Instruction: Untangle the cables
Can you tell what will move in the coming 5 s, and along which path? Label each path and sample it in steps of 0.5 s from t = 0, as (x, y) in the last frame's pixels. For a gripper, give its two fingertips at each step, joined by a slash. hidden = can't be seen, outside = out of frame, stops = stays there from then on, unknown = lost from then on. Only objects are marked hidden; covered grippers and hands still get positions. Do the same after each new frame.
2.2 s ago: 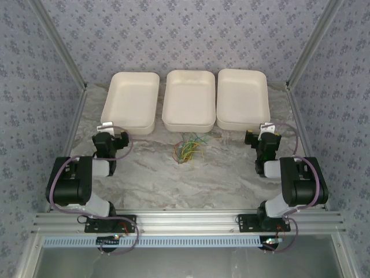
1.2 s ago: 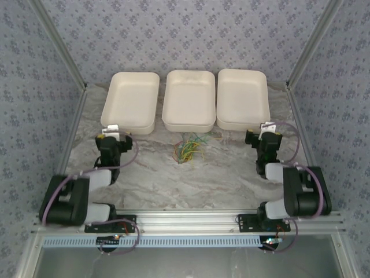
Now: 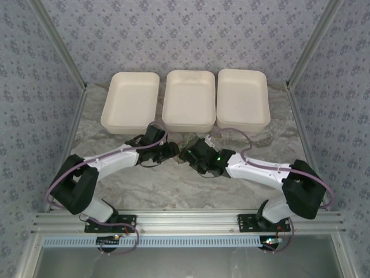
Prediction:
yellow-green cable: (191, 148) (190, 148) (194, 150) (198, 152) (194, 148) (178, 149) (178, 151) (182, 152) (183, 152) (179, 150) (176, 146)
red cable: (179, 152) (179, 152) (186, 157) (193, 161) (189, 159) (172, 155) (165, 150) (168, 149) (167, 153) stops
yellow-green cable: (186, 152) (186, 152) (192, 154) (198, 156) (192, 154) (176, 155) (170, 156) (171, 158) (173, 159) (172, 158) (171, 156)
yellow-green cable: (187, 148) (187, 148) (192, 149) (197, 151) (186, 145) (162, 145) (150, 148) (149, 149) (149, 152) (149, 151) (152, 149)
yellow-green cable: (193, 149) (191, 149) (196, 152) (201, 155) (202, 155) (194, 152) (205, 151) (215, 148) (214, 147) (197, 149) (186, 149)
robot's left gripper: (168, 156)/(177, 152) (168, 150)/(176, 145) (178, 152)/(189, 148) (191, 154)/(194, 154) (185, 145)/(186, 145) (158, 142)/(158, 142) (145, 146)/(145, 146) (142, 151)/(142, 150) (147, 154)/(147, 154) (145, 152)/(145, 152) (153, 150)/(153, 150)
robot's right gripper: (184, 155)/(194, 163) (191, 152)/(191, 153) (202, 156)/(202, 157) (204, 158)/(204, 158) (214, 156)/(215, 156) (219, 152)/(219, 152) (238, 150)/(239, 150) (249, 142)/(249, 142) (248, 134)/(248, 135) (225, 153)/(235, 158) (183, 154)/(194, 157)

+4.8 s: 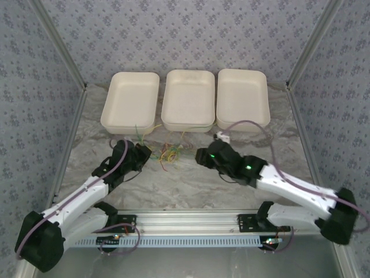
yellow-green cable: (176, 146) (176, 147) (178, 148) (179, 150) (180, 150) (180, 150) (183, 148) (187, 144) (191, 141) (187, 141) (182, 142)
red cable: (165, 154) (167, 155) (169, 158) (166, 160) (167, 160) (166, 159) (168, 159) (171, 160) (175, 160) (181, 159) (188, 159)
yellow-green cable: (171, 155) (171, 158) (173, 162) (173, 163) (173, 162) (173, 163) (175, 164) (177, 166) (179, 167) (182, 174) (185, 180)
yellow-green cable: (150, 148) (154, 149) (154, 152) (154, 152) (154, 152) (153, 154) (151, 156) (148, 159) (146, 161) stops
yellow-green cable: (188, 148) (184, 152) (184, 154) (185, 157) (184, 157) (185, 157) (196, 152) (210, 146) (223, 140) (228, 139) (232, 138)
robot's left gripper: (150, 151)/(150, 151) (154, 152)/(154, 152) (154, 157)/(154, 156) (153, 156)/(153, 155) (154, 156)/(154, 155) (153, 157)/(153, 157) (139, 159)/(139, 158) (136, 163)/(137, 162) (133, 162)/(133, 162) (132, 161)/(132, 161) (130, 163)/(130, 162)
robot's right gripper: (200, 153)/(211, 155) (178, 155)/(186, 163) (184, 144)/(188, 155) (183, 155)/(186, 166) (192, 155)/(193, 170) (188, 156)/(188, 156) (227, 134)/(227, 135) (246, 126)/(246, 126) (273, 117)/(273, 118) (282, 116)/(282, 116) (287, 110)/(288, 111)

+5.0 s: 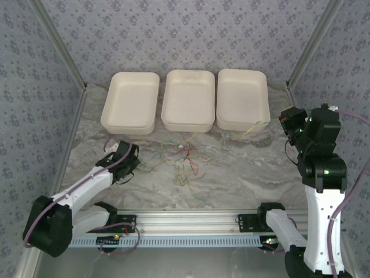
yellow-green cable: (182, 142) (179, 144) (175, 144) (178, 142) (181, 142) (180, 141) (180, 139) (183, 135) (191, 140) (199, 138) (208, 131)
red cable: (188, 159) (193, 160) (194, 164) (194, 162) (193, 163) (191, 164) (190, 164) (190, 164) (192, 165) (196, 168) (190, 170)
yellow-green cable: (185, 181) (186, 176) (181, 176) (179, 176) (179, 176) (178, 176) (178, 176) (179, 176) (179, 177) (180, 179) (175, 175)
yellow-green cable: (147, 162) (149, 157) (148, 147) (150, 144) (151, 145) (154, 146) (156, 147) (160, 149) (168, 154) (170, 165) (168, 157)
yellow-green cable: (232, 138) (228, 148) (215, 164) (211, 162) (213, 163) (215, 163) (217, 162) (219, 161) (225, 162) (231, 165) (226, 164)
robot's left gripper: (130, 162)/(130, 162) (141, 156)/(141, 155) (139, 144)/(140, 144) (144, 141)/(144, 140) (144, 142)/(144, 141) (139, 149)/(139, 149) (133, 157)/(137, 150) (132, 161)/(138, 151) (150, 153)/(160, 146) (163, 152)/(171, 149) (157, 144)/(157, 144)
robot's right gripper: (287, 111)/(287, 111) (260, 120)/(261, 120) (244, 151)/(247, 154) (212, 140)/(222, 148) (182, 133)/(189, 140) (188, 124)/(188, 124) (185, 122)/(185, 123) (189, 118)/(189, 118) (195, 122)/(195, 122) (201, 123)/(201, 123) (221, 119)/(221, 119)

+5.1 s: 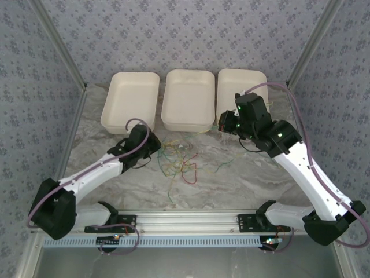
yellow-green cable: (209, 130) (212, 134) (214, 133) (214, 136) (223, 138) (233, 139) (242, 137) (229, 136) (213, 142) (206, 147) (205, 145)
red cable: (189, 170) (189, 169) (189, 169) (189, 169) (187, 168) (185, 166) (182, 165) stops
yellow-green cable: (225, 163) (224, 163) (224, 163) (224, 163) (223, 162) (221, 161) (219, 159) stops
robot's left gripper: (156, 142)/(157, 142) (149, 151)/(152, 148) (153, 152)/(159, 149) (163, 163)/(174, 164) (163, 154)/(175, 156) (156, 150)/(157, 150) (155, 153)/(164, 150) (144, 140)/(160, 134) (153, 141)/(173, 140) (148, 138)/(163, 136) (153, 138)/(153, 138)
robot's right gripper: (222, 119)/(223, 119) (221, 116)/(221, 116) (222, 115)/(222, 115) (221, 119)/(222, 119) (219, 120)/(220, 121) (246, 124)/(246, 124) (258, 119)/(259, 119) (240, 120)/(240, 120) (215, 125)/(215, 125) stops

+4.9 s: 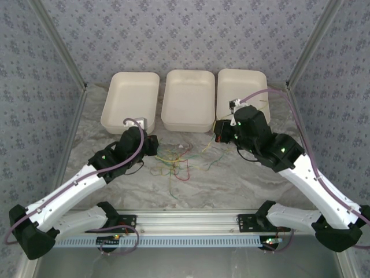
yellow-green cable: (207, 147) (196, 141) (188, 137) (188, 120) (185, 126) (170, 118) (133, 92) (124, 86) (120, 61) (123, 72) (128, 92)
robot's left gripper: (152, 139)/(155, 138) (127, 135)/(127, 135) (125, 137)/(125, 135) (123, 124)/(135, 121) (176, 129)/(192, 141) (181, 127)/(182, 127) (131, 96)/(131, 96) (128, 85)/(128, 85) (127, 56)/(127, 56) (138, 95)/(138, 95) (141, 103)/(141, 103)
robot's right gripper: (216, 124)/(217, 124) (232, 125)/(233, 126) (221, 128)/(221, 128) (216, 96)/(216, 96) (197, 107)/(197, 107) (188, 109)/(192, 110) (198, 118)/(212, 118) (200, 149)/(214, 147) (207, 155)/(222, 154) stops

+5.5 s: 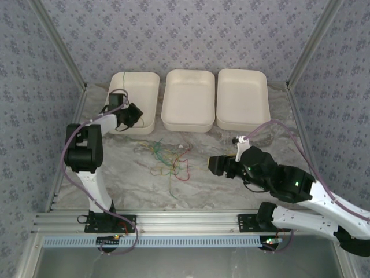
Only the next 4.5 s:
robot's left gripper: (142, 114)/(142, 114) (141, 112)/(141, 112) (142, 115)/(145, 110) (128, 118)/(137, 103) (144, 140)/(156, 132) (153, 159)/(162, 155) (169, 170)/(175, 166) (168, 167)/(174, 161) (171, 160)/(183, 154) (173, 160)/(181, 158)
robot's right gripper: (209, 159)/(223, 157) (210, 160)/(224, 158) (212, 160)/(225, 158) (205, 159)/(219, 158) (182, 156)/(194, 155) (179, 158)/(188, 157) (200, 164)/(212, 173) (189, 164)/(196, 175) (192, 163)/(192, 163) (194, 163)/(194, 163)

